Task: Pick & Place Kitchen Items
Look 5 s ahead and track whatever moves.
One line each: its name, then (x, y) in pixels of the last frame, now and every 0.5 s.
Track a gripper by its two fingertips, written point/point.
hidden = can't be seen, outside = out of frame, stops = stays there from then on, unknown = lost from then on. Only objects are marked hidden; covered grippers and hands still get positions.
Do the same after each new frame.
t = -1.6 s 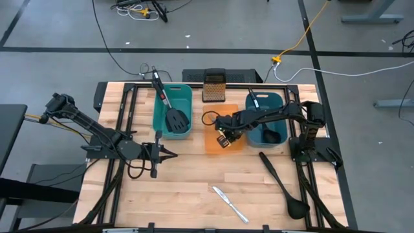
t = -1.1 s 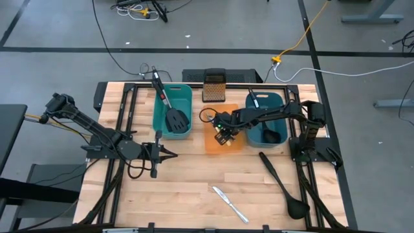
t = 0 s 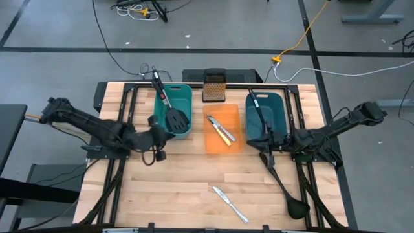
robot's left gripper: (175, 136)/(175, 137) (178, 135)/(177, 144) (180, 127)/(180, 138) (176, 127)/(176, 139) (176, 132)/(177, 137) (177, 139)/(177, 139) (176, 142)/(176, 143) (179, 139)/(179, 143) (174, 143)/(174, 143) (167, 141)/(167, 142) (167, 145)/(167, 146)

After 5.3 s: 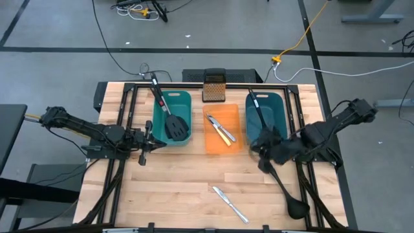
large black ladle: (286, 192) (286, 192) (286, 192) (286, 192) (283, 191) (277, 190) (269, 178) (269, 169) (270, 162) (269, 158) (265, 146)
robot's right gripper: (251, 149)/(251, 149) (263, 179)/(268, 172) (273, 188)/(283, 182) (274, 184)/(282, 179) (277, 182)/(280, 180) (267, 187)/(269, 185) (260, 173)/(261, 170) (263, 166)/(263, 164) (266, 159)/(265, 156) (267, 155)/(266, 152) (264, 142)/(264, 138)

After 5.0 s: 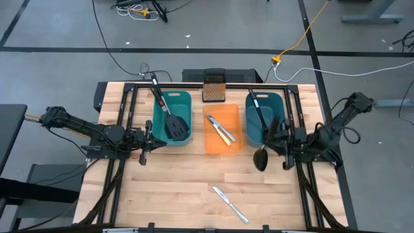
large black ladle: (265, 146) (269, 117) (268, 115) (267, 116) stops
robot's right gripper: (264, 142)/(264, 138) (264, 109)/(266, 107) (262, 107)/(264, 105) (260, 107)/(261, 106) (260, 107)/(262, 106) (255, 105)/(260, 103) (254, 102)/(258, 99) (262, 110)/(262, 109) (268, 124)/(268, 124) (264, 131)/(264, 131) (264, 133)/(264, 133)

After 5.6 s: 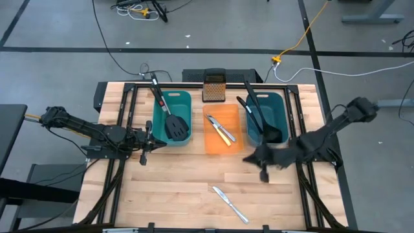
silver table knife: (230, 205) (230, 205) (230, 205) (230, 205) (231, 205) (231, 203) (231, 197) (231, 194) stops
robot's right gripper: (243, 160)/(243, 160) (236, 209)/(236, 208) (233, 216)/(233, 216) (235, 219)/(235, 219) (239, 218)/(239, 218) (238, 210)/(238, 210) (232, 199)/(232, 198) (229, 196)/(229, 195) (242, 208)/(242, 207) (249, 200)/(249, 200) (244, 190)/(244, 190)

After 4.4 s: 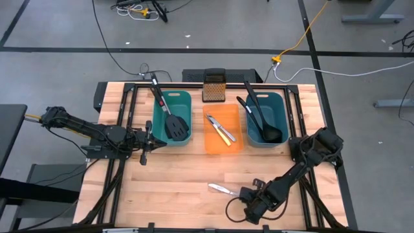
silver table knife: (232, 193) (231, 193) (231, 193) (231, 191) (230, 188) (230, 185) stops
robot's left gripper: (167, 144)/(167, 145) (167, 144)/(167, 145) (167, 144)/(167, 145) (167, 144)/(167, 145) (167, 144)/(167, 145) (168, 146)/(168, 146) (179, 154)/(179, 155) (190, 166)/(190, 166) (194, 169)/(194, 170) (194, 168)/(194, 169) (203, 175)/(203, 175)
robot's right gripper: (249, 202)/(249, 202) (245, 192)/(245, 191) (240, 192)/(240, 192) (233, 192)/(233, 192) (231, 187)/(231, 187) (227, 188)/(227, 187) (243, 185)/(244, 180) (246, 190)/(248, 179) (245, 189)/(246, 178) (244, 187)/(245, 181) (244, 185)/(244, 181)

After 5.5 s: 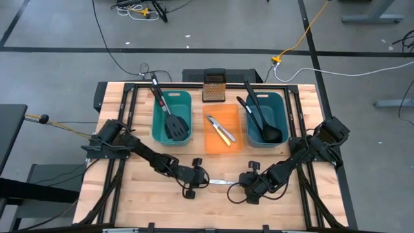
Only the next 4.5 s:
robot's right gripper: (244, 186)/(244, 181) (244, 186)/(244, 182) (244, 186)/(244, 182) (246, 189)/(247, 183) (251, 191)/(252, 185) (252, 189)/(252, 186) (251, 189)/(251, 186) (251, 188)/(251, 187) stops

